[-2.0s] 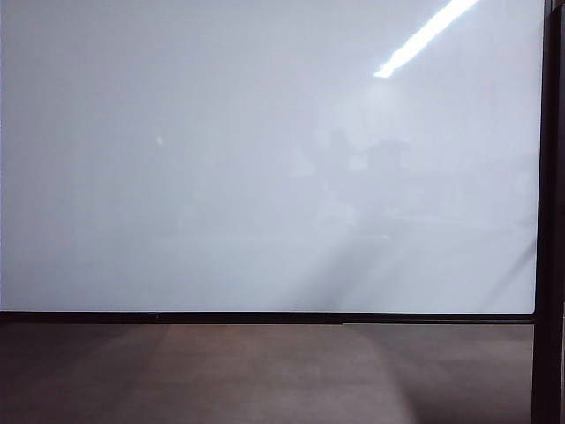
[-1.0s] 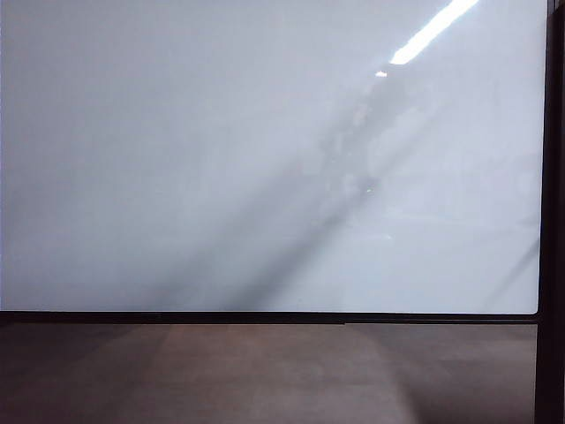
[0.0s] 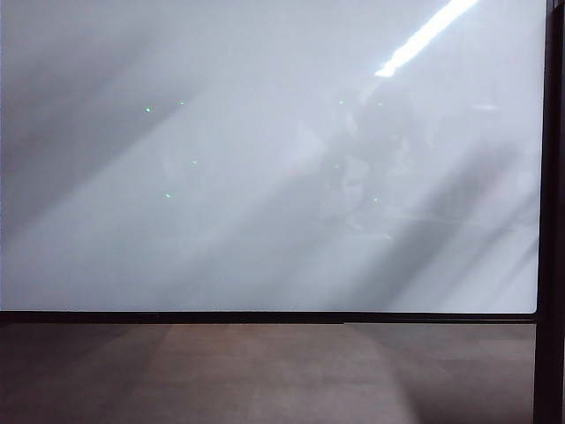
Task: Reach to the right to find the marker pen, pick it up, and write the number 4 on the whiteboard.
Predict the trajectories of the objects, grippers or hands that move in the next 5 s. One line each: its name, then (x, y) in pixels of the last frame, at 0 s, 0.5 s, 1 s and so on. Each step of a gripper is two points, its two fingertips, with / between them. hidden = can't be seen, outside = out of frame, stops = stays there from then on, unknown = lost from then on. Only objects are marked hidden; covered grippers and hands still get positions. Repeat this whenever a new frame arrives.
robot's left gripper: outside (337, 26)/(337, 26) (338, 30)/(338, 30) (338, 32)/(338, 32) (347, 33)/(347, 33) (347, 32)/(347, 32) (347, 33)/(347, 33) (347, 33)/(347, 33) (347, 33)/(347, 33) outside outside
robot's right gripper: outside (556, 189)/outside (558, 196)/outside (563, 205)/outside (563, 200)/outside outside outside outside outside outside outside

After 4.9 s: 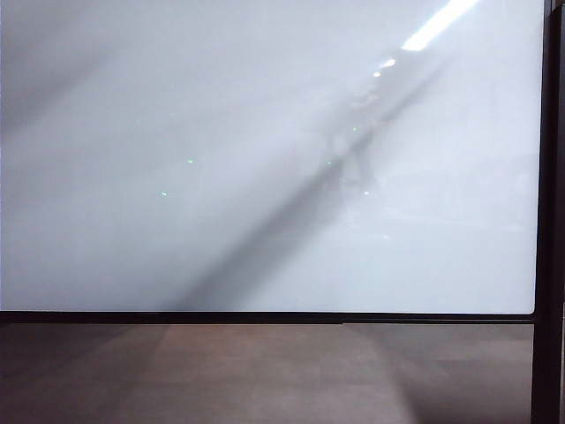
marker pen: hidden (395, 1) (380, 31) (362, 80) (355, 94) (363, 107) (368, 108) (367, 114) (366, 133) (367, 141) (375, 143)
robot's left gripper: outside outside outside (249, 33)/(249, 33) (233, 45)/(233, 45) (218, 50)/(218, 50) (218, 50)/(218, 50) (218, 51)/(218, 51) (217, 60)/(217, 60) stops
robot's right gripper: outside outside (379, 43)/(386, 44) (355, 83)/(362, 84) (354, 96)/(360, 97) (361, 111)/(368, 111) (369, 109)/(375, 109) (368, 120)/(374, 120) (366, 141)/(373, 141) (367, 147)/(373, 147) (368, 152)/(374, 152)

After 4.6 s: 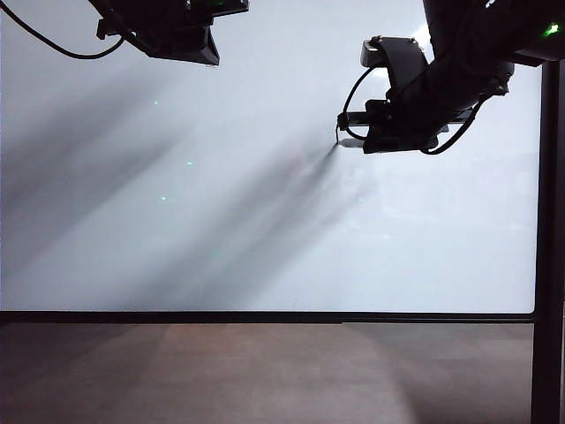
marker pen: (367, 143) (378, 143) (388, 143) (398, 125) (407, 73) (393, 104) (391, 105) (390, 113) (387, 114) (387, 121) (389, 156)
robot's right gripper: (368, 150)/(374, 150) (372, 152)/(378, 152) (394, 151)/(399, 151) (402, 151)/(408, 151) (407, 77)/(413, 78) (391, 106)/(397, 107) (388, 109)/(394, 109) (389, 120)/(395, 121) (389, 119)/(394, 119) (389, 126)/(394, 126) (390, 163)/(396, 163)

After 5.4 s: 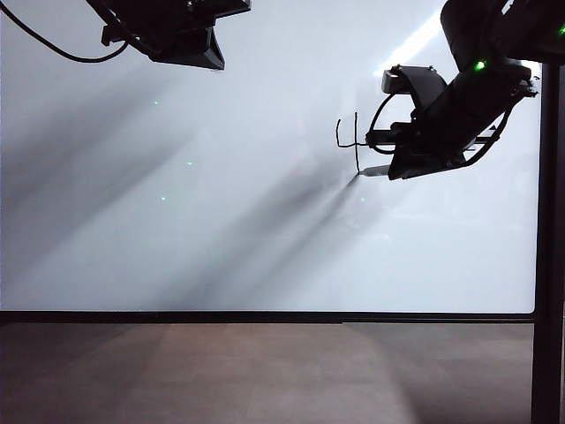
marker pen: (392, 170) (390, 168) (392, 40) hidden hidden hidden hidden (558, 61) (555, 130) (553, 173) (554, 171)
robot's left gripper: (223, 66)/(223, 66) (223, 66)/(223, 66) (219, 50)/(219, 50) outside outside outside outside outside (2, 139)/(2, 139) (6, 161)/(6, 161) outside
robot's right gripper: (392, 177)/(398, 176) (391, 177)/(397, 177) (387, 50)/(393, 51) outside outside outside outside outside outside outside outside

